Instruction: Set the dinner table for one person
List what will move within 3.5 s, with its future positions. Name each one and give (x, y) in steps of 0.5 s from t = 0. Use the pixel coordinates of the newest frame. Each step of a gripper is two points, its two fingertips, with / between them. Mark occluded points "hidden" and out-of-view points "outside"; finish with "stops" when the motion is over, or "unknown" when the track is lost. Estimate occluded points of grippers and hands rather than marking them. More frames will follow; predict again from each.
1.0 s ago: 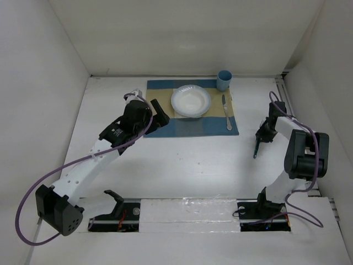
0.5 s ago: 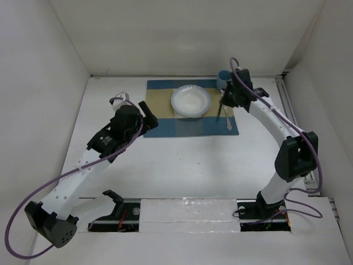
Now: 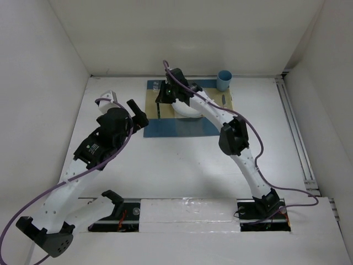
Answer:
fork with teal handle: (158, 100) (156, 104) (154, 111) stops
robot's left gripper: (124, 123)/(144, 114) (127, 125)/(148, 117) (130, 127)/(151, 119) (131, 126)/(152, 119) (132, 126)/(152, 119) (132, 126)/(152, 119) (121, 124)/(142, 115) (93, 123)/(114, 108)
robot's right gripper: (157, 101)/(158, 101) (155, 103)/(156, 103) (154, 112)/(154, 112) (154, 111)/(155, 111) (154, 111)/(155, 111) (152, 110)/(157, 111) (153, 94)/(168, 97) (222, 97)/(245, 101)

